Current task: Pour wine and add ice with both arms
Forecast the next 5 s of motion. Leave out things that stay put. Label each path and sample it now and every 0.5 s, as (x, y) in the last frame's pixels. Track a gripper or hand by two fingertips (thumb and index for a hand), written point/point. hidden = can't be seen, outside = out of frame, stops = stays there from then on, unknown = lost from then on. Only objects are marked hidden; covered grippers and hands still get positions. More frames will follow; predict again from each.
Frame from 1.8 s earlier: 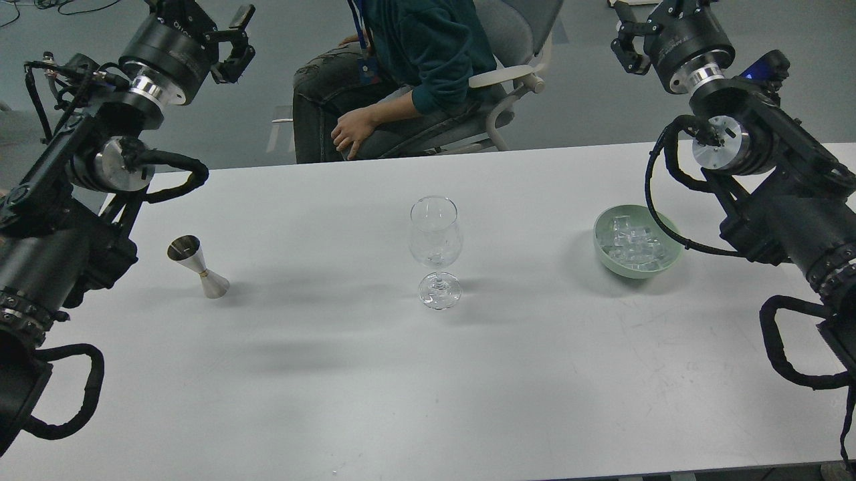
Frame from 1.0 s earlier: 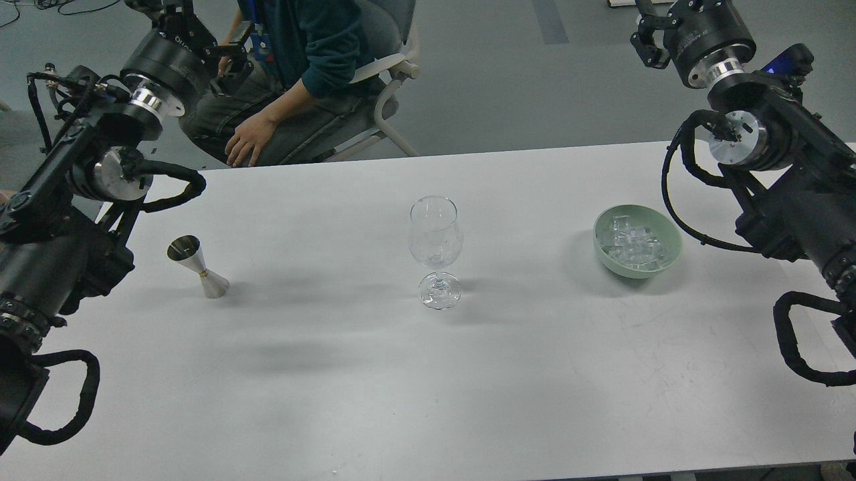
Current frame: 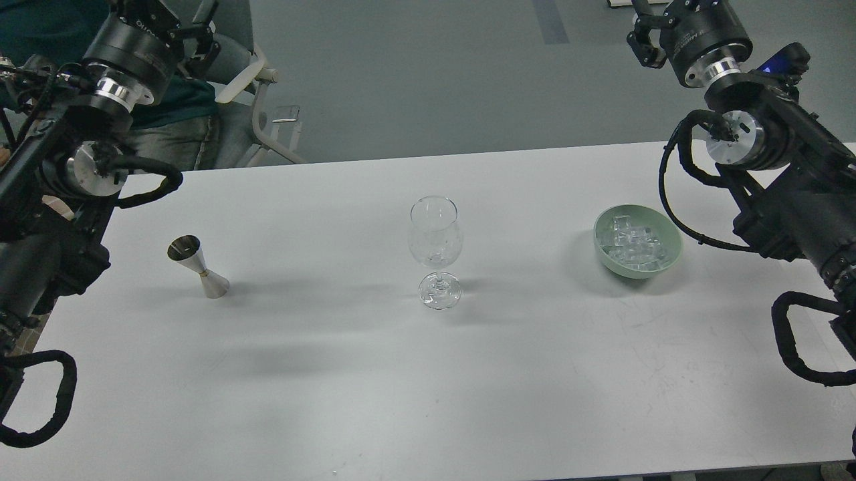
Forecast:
robot's left gripper: outside outside/(218, 5) outside outside/(118, 60) (41, 218)/(123, 244) (115, 277)/(184, 290) (158, 289)/(219, 295) (175, 270)/(232, 275) (185, 261)/(235, 265) (186, 250)/(217, 253) (194, 251)/(211, 253)
robot's right gripper: outside outside outside outside/(624, 2) outside/(607, 16) outside/(605, 21) outside/(603, 26) stops

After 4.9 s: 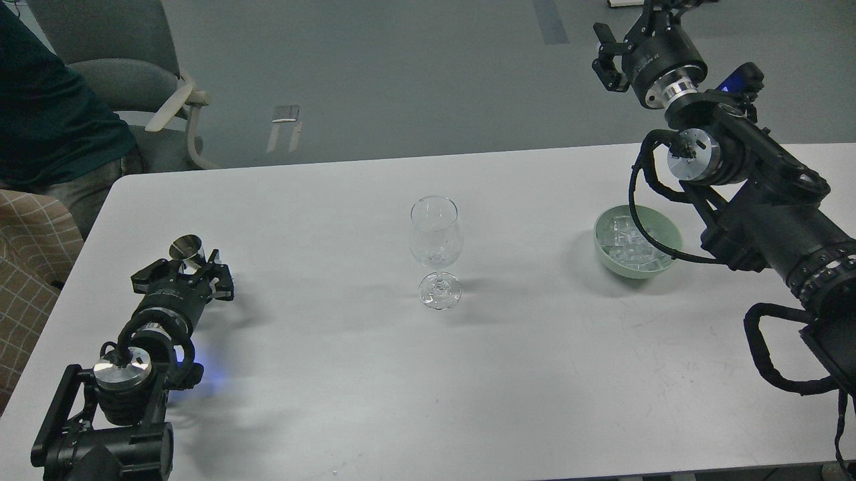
steel jigger: (199, 266) (200, 254) (193, 221) (199, 172) (249, 158) (319, 176) (336, 185) (347, 190) (360, 191) (371, 197) (376, 195)
robot's left gripper: (190, 251)/(213, 254) (204, 248)/(206, 248) (201, 219)/(201, 219) (207, 154)/(207, 154) (253, 145)/(253, 145) (327, 166)/(327, 166) (345, 174)/(345, 174) (356, 181)/(356, 181) (371, 180)/(371, 180) (378, 181)/(378, 181) (377, 176)/(377, 176)

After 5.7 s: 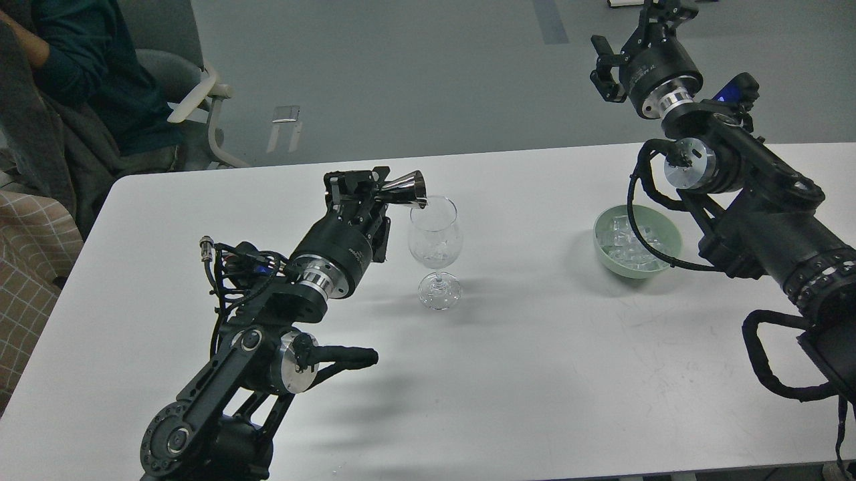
steel jigger: (384, 194) (378, 183) (374, 170) (345, 169) (259, 185) (193, 211) (204, 249) (207, 263) (211, 267) stops
robot's left gripper: (384, 174)/(384, 174) (374, 159)/(374, 159) (385, 140)/(385, 140) (374, 144)/(374, 144) (246, 124)/(246, 124) (197, 196)/(209, 199) (193, 233)/(222, 240) (190, 234)/(223, 242) (184, 236)/(232, 248) (180, 238)/(236, 253) (164, 256)/(220, 273)

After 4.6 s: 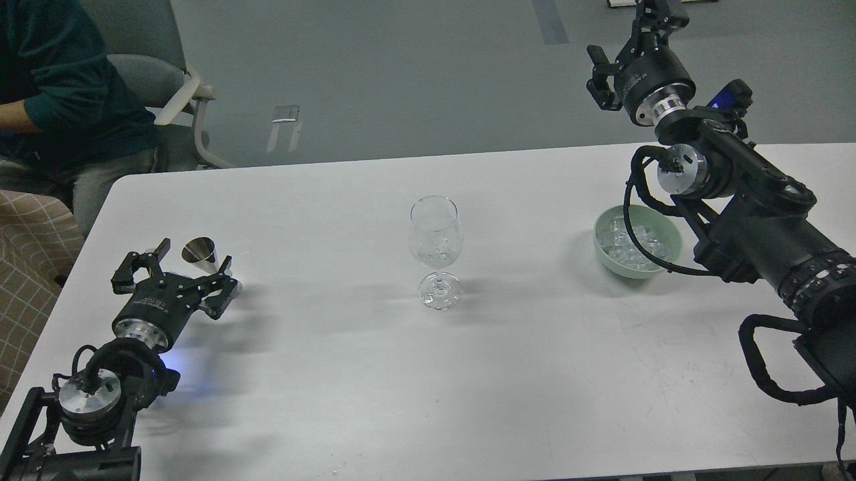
human hand on the left: outside outside (147, 109)/(139, 128) (297, 91)/(291, 108) (444, 72)/(438, 90) (558, 63)/(559, 80) (673, 54)/(680, 70) outside outside outside outside
human hand on the right: outside (39, 152)/(45, 174) (145, 98)/(140, 129) (295, 81)/(294, 107) (440, 67)/(444, 88) (562, 64)/(565, 83) (685, 61)/(686, 78) outside outside outside outside
robot's left gripper: (172, 242)/(228, 258) (166, 262)/(222, 281) (65, 240)/(132, 267) outside (35, 4)/(79, 65) outside/(121, 9) outside/(171, 29) outside/(191, 43) outside/(191, 31) outside/(188, 29) outside/(184, 27)
robot's right gripper: outside/(592, 50) outside/(592, 51) outside/(593, 51) (605, 1)/(579, 59) (612, 9)/(611, 64) (676, 87)/(715, 100) (662, 192)/(708, 183) (626, 224)/(669, 214) (612, 237)/(643, 229) (614, 239)/(645, 230) (618, 243)/(643, 235)

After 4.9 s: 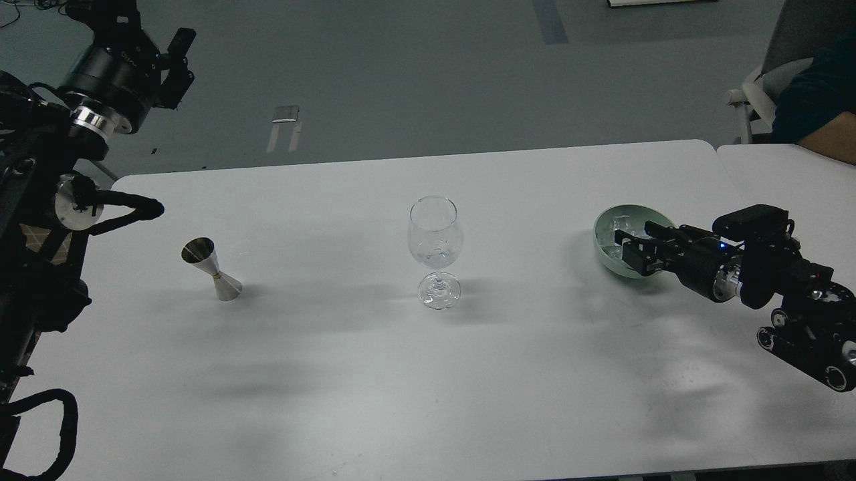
clear ice cube: (631, 234) (632, 232) (645, 223) (662, 155) (541, 129) (428, 169) (419, 191) (426, 205) stops
robot's right gripper: (618, 241)/(643, 233) (621, 242)/(639, 236) (638, 237)/(638, 237) (666, 158)/(666, 158) (548, 120)/(548, 120) (427, 182)/(427, 182) (417, 199)/(417, 199) (427, 214)/(427, 214) (424, 212)/(424, 212) (427, 211)/(429, 207) (424, 215)/(433, 199)

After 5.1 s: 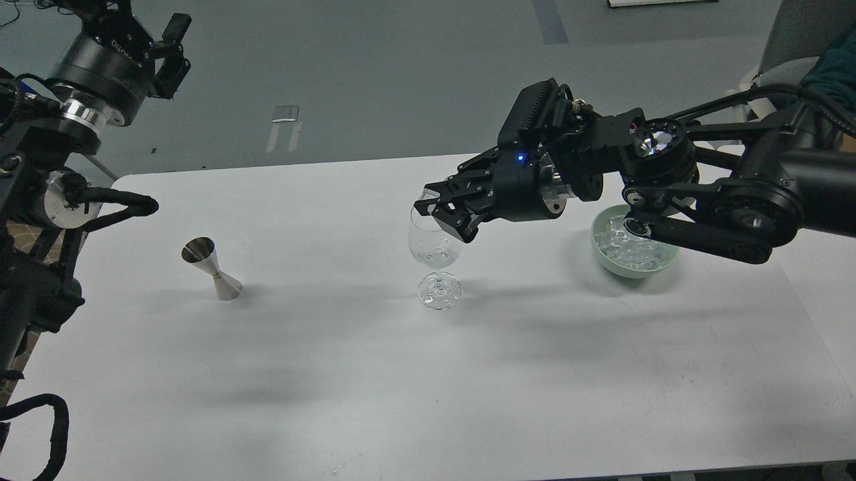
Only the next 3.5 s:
clear ice cube: (427, 199) (431, 195) (431, 193) (432, 192) (432, 192) (440, 248) stops
robot's right gripper: (423, 216)/(434, 197) (425, 219)/(444, 187) (422, 213)/(441, 184) (433, 200)/(433, 200) (429, 208)/(439, 192) (425, 212)/(441, 187) (409, 186)/(445, 148) outside

